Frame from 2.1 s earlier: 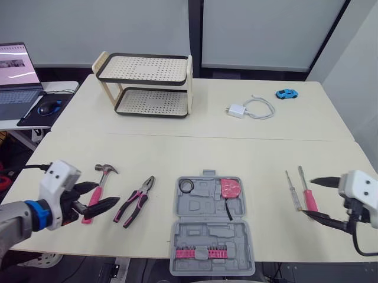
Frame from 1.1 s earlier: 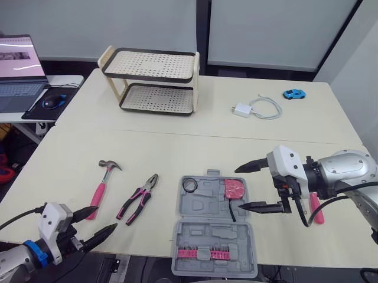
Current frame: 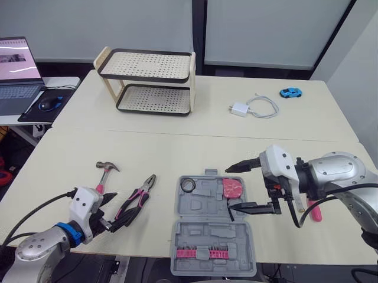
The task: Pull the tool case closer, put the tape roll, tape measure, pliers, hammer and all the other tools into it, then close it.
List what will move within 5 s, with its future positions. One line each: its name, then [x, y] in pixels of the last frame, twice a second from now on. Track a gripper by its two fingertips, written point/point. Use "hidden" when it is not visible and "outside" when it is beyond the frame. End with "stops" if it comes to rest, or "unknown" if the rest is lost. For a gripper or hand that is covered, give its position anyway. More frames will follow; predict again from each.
pink and black pliers: [137, 200] [137, 200] [139, 191] [140, 181] [178, 184] [200, 191] [211, 191] [212, 190] [215, 191] [218, 191] [218, 193]
left gripper: [118, 193]/[136, 209] [131, 191]/[149, 204] [137, 183]/[150, 195] [143, 174]/[150, 185] [183, 177]/[183, 191] [202, 184]/[201, 198] [212, 185]/[211, 199] [210, 185]/[208, 201] [192, 189]/[188, 210] [174, 192]/[168, 220] [164, 194]/[158, 225]
right gripper: [225, 171]/[228, 207] [224, 173]/[227, 209] [227, 172]/[229, 207] [230, 170]/[230, 204] [243, 175]/[238, 208] [237, 181]/[229, 212] [222, 182]/[216, 207] [219, 189]/[217, 200] [224, 189]/[223, 198] [230, 189]/[230, 197] [231, 191]/[231, 198]

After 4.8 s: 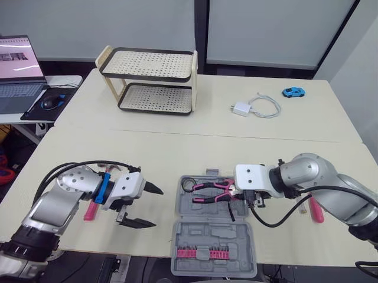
pink and black pliers: [220, 191] [214, 197] [207, 202] stops
left gripper: [164, 194]/[157, 225] [165, 193]/[159, 224] [165, 192]/[160, 224] [166, 192]/[162, 223] [166, 190]/[163, 221] [163, 192]/[161, 222] [159, 194]/[158, 224] [154, 206]/[154, 222] [166, 219]/[166, 223] [175, 220]/[174, 222] [179, 214]/[178, 216]
right gripper: [234, 189]/[234, 196] [227, 194]/[227, 202] [222, 198]/[222, 206] [222, 196]/[222, 211] [216, 201]/[216, 207] [214, 203]/[214, 206] [214, 203]/[214, 206] [252, 210]/[252, 211] [254, 220]/[254, 221] [246, 219]/[246, 221] [241, 217]/[241, 219]

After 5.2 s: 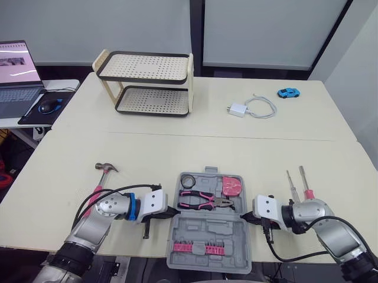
pink and black pliers: [205, 201] [205, 193] [205, 186] [206, 183] stops
grey tool case: [210, 221] [210, 212] [209, 204] [209, 201] stops
left gripper: [181, 212]/[180, 213] [181, 203]/[180, 205] [182, 195]/[181, 197] [183, 191]/[182, 193] [183, 191]/[182, 193] [145, 187]/[146, 191] [86, 187]/[93, 195] [55, 207]/[75, 220] [84, 195]/[99, 214] [112, 183]/[123, 208] [143, 176]/[148, 207]
right gripper: [240, 216]/[240, 218] [239, 206]/[239, 208] [238, 199]/[238, 201] [238, 197]/[238, 199] [238, 196]/[238, 197] [270, 192]/[269, 194] [322, 191]/[318, 196] [357, 205]/[346, 221] [348, 198]/[336, 218] [340, 192]/[326, 215] [320, 187]/[304, 205]

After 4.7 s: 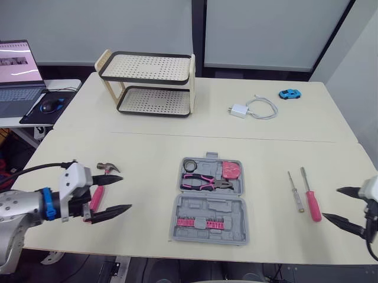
clear tester screwdriver: [296, 192] [296, 192] [296, 192] [294, 194] [291, 196] [267, 193] [267, 196] stops
left gripper: [123, 178]/[132, 205] [156, 174]/[159, 208] [172, 176]/[171, 212] [175, 178]/[173, 214] [175, 178]/[174, 215] [176, 178]/[174, 216] [178, 180]/[176, 217] [179, 180]/[177, 217] [177, 181]/[176, 218] [180, 182]/[178, 219] [182, 182]/[181, 219]
right gripper: [336, 190]/[322, 213] [309, 185]/[293, 199] [299, 184]/[280, 193] [296, 188]/[282, 194] [291, 193]/[288, 196] [267, 188]/[262, 189] [269, 193]/[264, 194] [275, 192]/[268, 193] [277, 181]/[276, 197] [267, 189]/[281, 200] [262, 193]/[276, 200]

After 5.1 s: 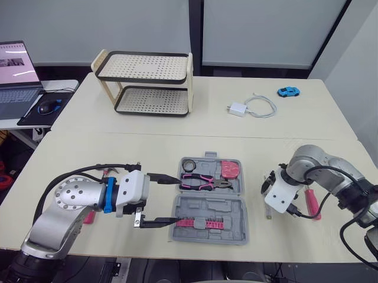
clear tester screwdriver: [268, 199] [271, 199] [275, 201] [276, 208] [274, 193] [273, 192] [270, 191] [270, 191] [271, 192] [256, 192] [227, 198]
left gripper: [182, 182]/[181, 219] [184, 181]/[183, 218] [185, 181]/[185, 217] [185, 182]/[184, 218] [190, 182]/[188, 218] [196, 179]/[194, 215] [194, 173]/[194, 208] [194, 173]/[193, 209] [190, 176]/[189, 212] [171, 183]/[168, 218] [164, 188]/[160, 222]
right gripper: [262, 193]/[275, 200] [268, 195]/[273, 198] [274, 199]/[276, 201] [276, 207]/[273, 209] [276, 192]/[271, 193] [276, 195]/[271, 198] [281, 184]/[265, 196] [276, 185]/[264, 193] [272, 189]/[267, 192] [256, 189]/[254, 194] [226, 195]/[225, 200]

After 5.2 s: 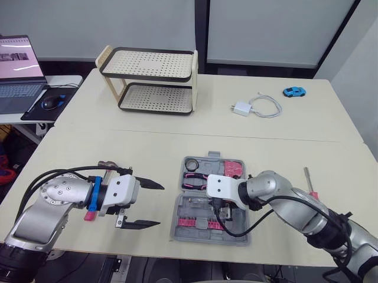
clear tester screwdriver: [213, 201] [206, 200] stops
left gripper: [165, 189]/[161, 223] [165, 190]/[161, 225] [165, 190]/[161, 224] [165, 192]/[161, 226] [165, 193]/[162, 227] [111, 170]/[125, 191] [77, 183]/[98, 196] [53, 206]/[76, 214] [50, 213]/[74, 218] [66, 201]/[89, 205] [89, 180]/[112, 181]
right gripper: [211, 199]/[211, 204] [206, 198]/[206, 203] [207, 197]/[207, 203] [209, 199]/[209, 203] [210, 200]/[210, 203] [230, 175]/[230, 178] [276, 182]/[269, 190] [328, 199]/[310, 213] [306, 184]/[294, 208] [258, 163]/[257, 196] [248, 165]/[247, 197]

